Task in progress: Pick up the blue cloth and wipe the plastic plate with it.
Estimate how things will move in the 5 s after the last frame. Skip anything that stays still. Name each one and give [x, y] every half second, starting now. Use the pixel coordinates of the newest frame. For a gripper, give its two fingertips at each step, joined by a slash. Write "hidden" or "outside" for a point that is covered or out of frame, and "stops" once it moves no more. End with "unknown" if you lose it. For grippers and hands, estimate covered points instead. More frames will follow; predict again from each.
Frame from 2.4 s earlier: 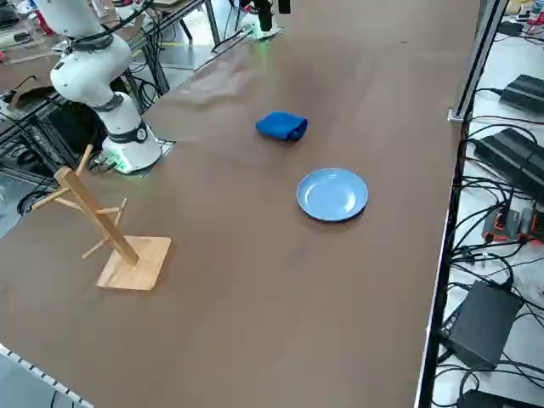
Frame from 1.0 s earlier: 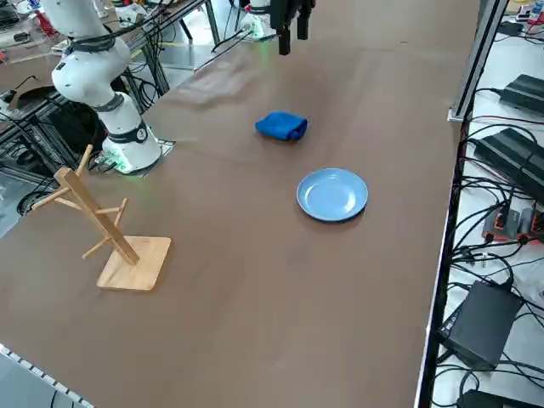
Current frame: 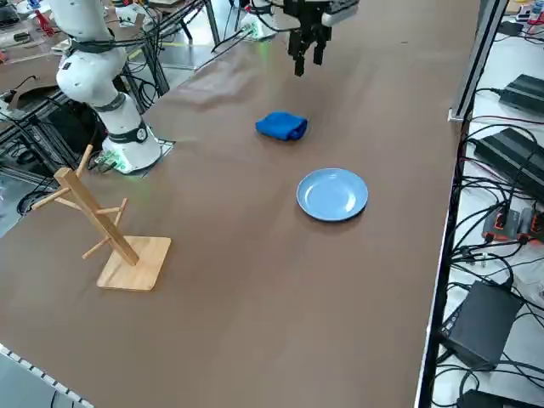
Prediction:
gripper: [299, 75]/[318, 64] [300, 88]/[316, 76] [291, 94]/[305, 82] [281, 101]/[294, 88] [279, 109]/[292, 95] [278, 120]/[291, 106] [277, 125]/[290, 111] [280, 128]/[293, 114] [281, 131]/[292, 119] [285, 129]/[289, 125] [288, 128]/[289, 127]

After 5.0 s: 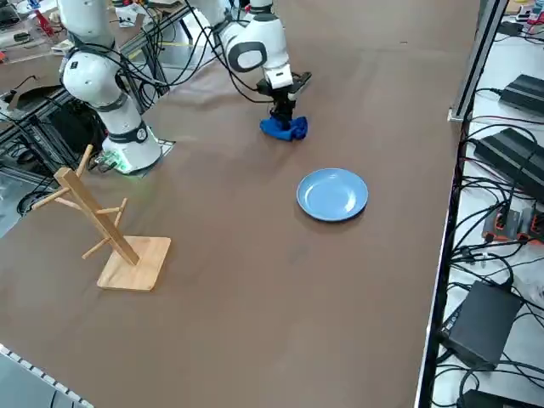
blue cloth: [285, 127] [295, 128] [302, 119] [309, 110] [309, 124] [313, 148] [317, 164] [319, 178] [322, 191] [323, 196] [323, 197]
gripper: [288, 128]/[289, 127] [299, 125]/[300, 124] [305, 120]/[306, 119] [312, 105]/[313, 104] [314, 117]/[314, 116] [318, 143]/[319, 142] [322, 164]/[323, 163] [327, 178]/[328, 176] [327, 188]/[327, 186] [326, 198]/[326, 197] [327, 199]/[327, 198]

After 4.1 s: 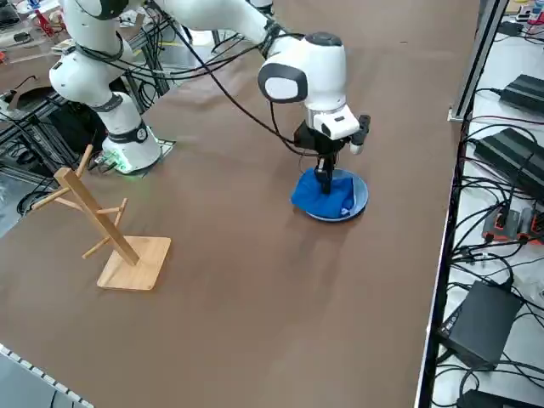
blue cloth: [323, 195] [323, 196] [322, 197] [322, 198] [324, 194] [325, 189] [329, 186] [338, 184] [338, 189] [335, 196] [332, 199]
gripper: [327, 191]/[328, 189] [326, 200]/[326, 198] [327, 199]/[327, 197] [327, 198]/[328, 197] [325, 201]/[325, 200] [325, 199]/[326, 197] [332, 183]/[333, 182] [343, 179]/[343, 178] [350, 198]/[350, 196] [343, 211]/[343, 209] [333, 203]/[334, 202]

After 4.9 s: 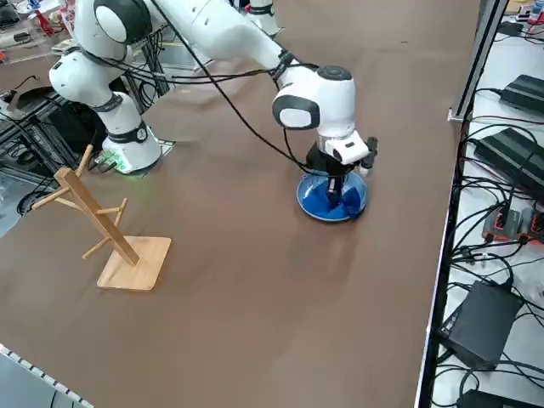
blue cloth: [332, 201] [332, 196] [331, 190] [330, 191] [330, 196] [330, 202] [333, 198] [338, 191] [341, 188] [340, 196] [329, 198]
gripper: [337, 206]/[337, 205] [327, 192]/[328, 190] [331, 188]/[331, 186] [346, 192]/[346, 191] [349, 204]/[349, 202] [337, 213]/[337, 211] [324, 191]/[325, 190] [332, 181]/[333, 180] [349, 188]/[350, 187] [346, 203]/[347, 202] [332, 205]/[332, 203]

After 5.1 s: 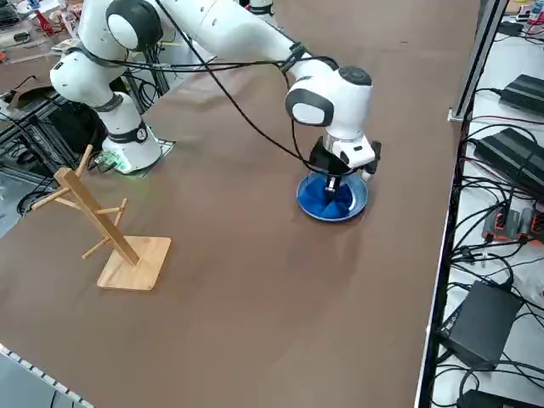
blue cloth: [326, 199] [332, 198] [338, 198] [344, 197] [331, 198] [329, 194] [338, 185] [333, 188] [328, 191] [324, 175] [320, 140]
gripper: [330, 202]/[330, 201] [332, 190]/[332, 188] [345, 189]/[346, 187] [351, 202]/[352, 200] [336, 207]/[336, 205] [330, 193]/[331, 192] [344, 189]/[344, 187] [346, 200]/[346, 198] [335, 196]/[336, 195] [327, 178]/[328, 176] [325, 132]/[326, 131]

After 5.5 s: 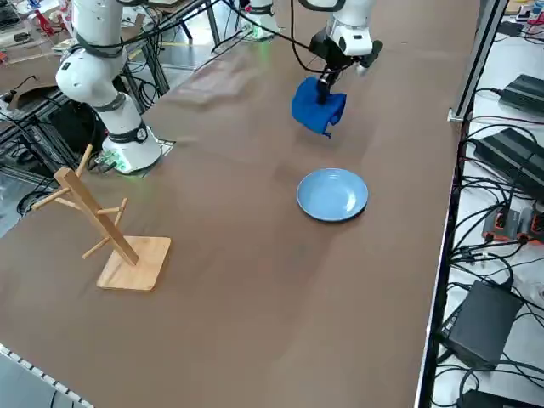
blue cloth: [317, 105] [307, 106] [297, 107] [290, 112] [285, 122] [286, 126] stops
gripper: [322, 102]/[323, 100] [314, 89]/[315, 88] [303, 97]/[304, 96] [290, 110]/[291, 109] [286, 120]/[287, 119] [292, 121]/[299, 111] [308, 130]/[319, 115] [313, 156]/[324, 139] [311, 123]/[324, 107] [299, 86]/[317, 69] [271, 65]/[293, 47]

